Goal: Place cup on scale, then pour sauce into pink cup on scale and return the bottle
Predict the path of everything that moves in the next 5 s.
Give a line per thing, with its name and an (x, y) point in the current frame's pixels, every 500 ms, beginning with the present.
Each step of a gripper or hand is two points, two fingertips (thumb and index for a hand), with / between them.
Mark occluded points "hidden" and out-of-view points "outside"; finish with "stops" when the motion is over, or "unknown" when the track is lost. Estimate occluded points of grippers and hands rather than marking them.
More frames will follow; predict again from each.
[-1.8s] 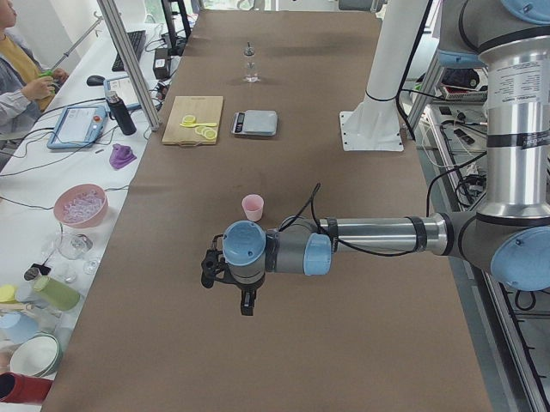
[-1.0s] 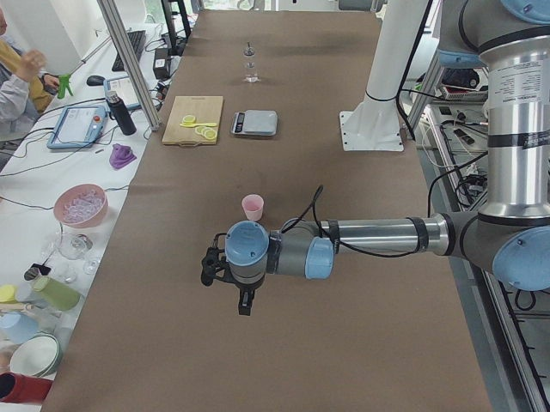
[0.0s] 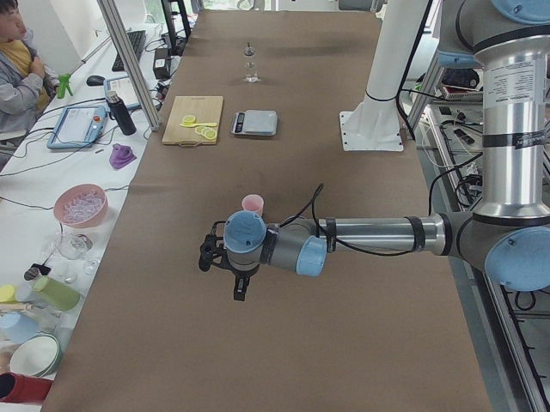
pink cup: (253, 208) (253, 208) (253, 208) (253, 208) (253, 208) (250, 198) (246, 157) (247, 128) (252, 118) (256, 109) (257, 108)
hand on the left: (36, 58)/(40, 62) (21, 66)/(27, 71) (16, 69)/(22, 75) (22, 74)/(28, 79) (31, 79)/(37, 82) (33, 80)/(39, 84) (30, 82)/(38, 86) (29, 82)/(37, 86) (31, 80)/(38, 85) stops
hand on the right: outside (49, 89)/(53, 94) (43, 87)/(48, 93) (36, 83)/(42, 88) (30, 79)/(37, 83) (28, 78)/(36, 82) stops
robot's left gripper: (242, 290)/(248, 260) (245, 239)/(246, 212) (249, 221)/(247, 199) (255, 222)/(254, 202) (255, 223)/(254, 205) (253, 210)/(253, 208) (245, 165)/(245, 164) (254, 122)/(254, 121) (259, 112)/(259, 111) stops
robot's right gripper: outside outside (292, 5)/(288, 3) (291, 9)/(288, 7) (292, 10)/(288, 8) (292, 11)/(288, 9) (291, 12)/(287, 10) (290, 17)/(284, 15) stops

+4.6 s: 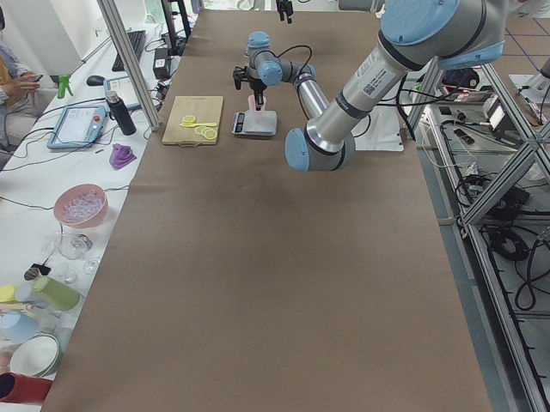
robot's left gripper: (258, 111)/(258, 110) (260, 114)/(260, 113) (260, 115)/(260, 113) (256, 118)/(255, 105) (254, 128)/(253, 113) (253, 142)/(252, 127) (250, 148)/(249, 133) (245, 152)/(244, 135) (240, 157)/(241, 140) stops
robot's right gripper: (290, 20)/(283, 18) (290, 21)/(284, 18) (290, 21)/(284, 19) (288, 22)/(281, 19) (279, 28)/(269, 23) (276, 34)/(265, 29) (267, 43)/(254, 38) (265, 45)/(253, 41) (267, 51)/(254, 47) (264, 55)/(251, 51) (261, 58)/(248, 53)

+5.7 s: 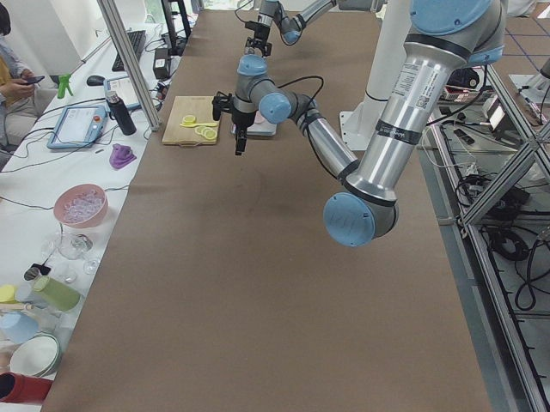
robot's right gripper: (262, 61)/(249, 57) (260, 61)/(248, 56) (260, 62)/(248, 58) (259, 64)/(248, 60) (258, 65)/(247, 60) (255, 66)/(245, 60) (254, 67)/(244, 62) (253, 67)/(245, 63) (252, 67)/(245, 63) (253, 74)/(245, 70) (257, 78)/(250, 72)

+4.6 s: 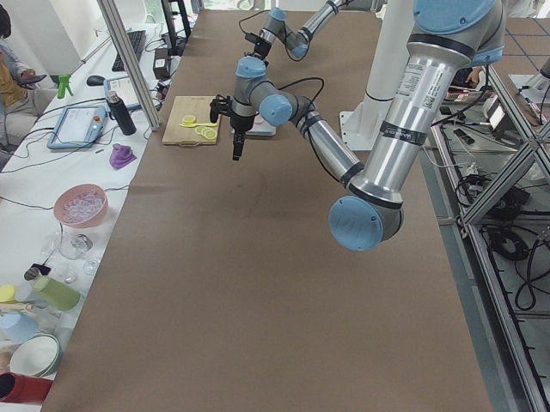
clear glass sauce bottle: (251, 65) (261, 70) (266, 73) (265, 76) (263, 80) hidden hidden hidden hidden hidden hidden
robot's left gripper: (235, 160)/(237, 143) (235, 163)/(237, 146) (235, 165)/(237, 148) (235, 167)/(236, 150) stops
robot's right gripper: (253, 76)/(246, 72) (260, 78)/(253, 70) (266, 80)/(259, 70) (268, 80)/(261, 69) (266, 82)/(259, 71) (264, 81)/(256, 70) (263, 83)/(254, 72) (260, 82)/(251, 73) (260, 81)/(250, 73) (259, 79)/(249, 72) (258, 77)/(248, 70)

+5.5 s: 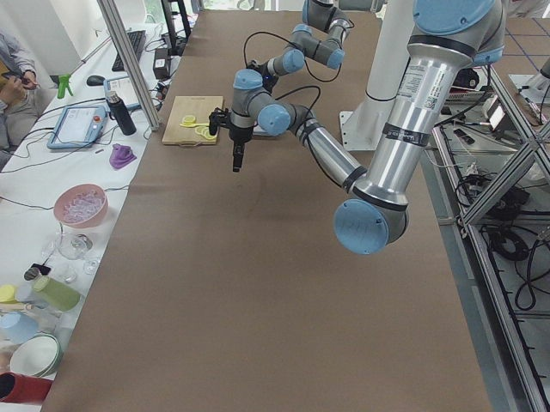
clear glass sauce bottle: hidden hidden hidden (255, 62) (255, 54) (256, 47) (257, 43) (260, 44) stops
hand on the left: (15, 78)/(23, 83) (15, 74)/(22, 79) (15, 69)/(21, 75) (19, 66)/(25, 72) (26, 65)/(33, 71) (34, 63)/(41, 70) (42, 70)/(48, 75) (51, 86)/(56, 92) outside outside outside
hand on the right: (25, 78)/(29, 86) (28, 75)/(30, 83) (30, 73)/(31, 80) (36, 72)/(36, 79) (45, 75)/(46, 80) (53, 77)/(57, 82) (58, 79)/(62, 83) stops
robot's right gripper: (257, 79)/(247, 71) (260, 79)/(251, 69) (260, 75)/(251, 65) (257, 65)/(249, 56) (254, 56)/(248, 49) (255, 48)/(249, 43) (258, 46)/(252, 42) (261, 46)/(254, 42) stops

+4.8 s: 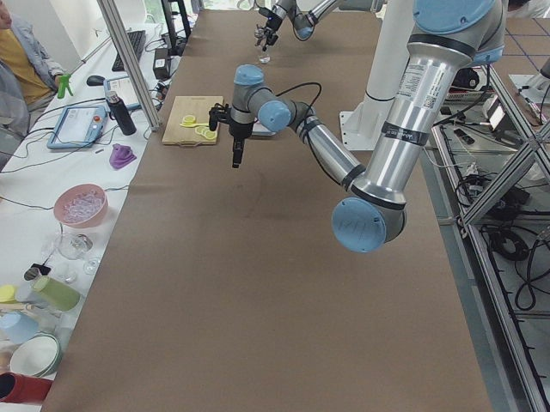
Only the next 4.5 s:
robot's left gripper: (235, 167)/(237, 151) (235, 167)/(237, 151) (235, 168)/(237, 151) (235, 167)/(237, 150) (236, 168)/(237, 151) (236, 169)/(237, 152) (236, 169)/(237, 153) (236, 170)/(237, 153) (235, 171)/(237, 154) (219, 184)/(225, 165)
robot's right gripper: (263, 48)/(257, 44) (264, 47)/(256, 42) (268, 46)/(259, 40) (279, 41)/(269, 36) (285, 37)/(275, 32) (279, 29)/(271, 24) (277, 28)/(271, 22) (270, 25)/(266, 19) (261, 16)/(260, 12) (256, 15)/(258, 11)

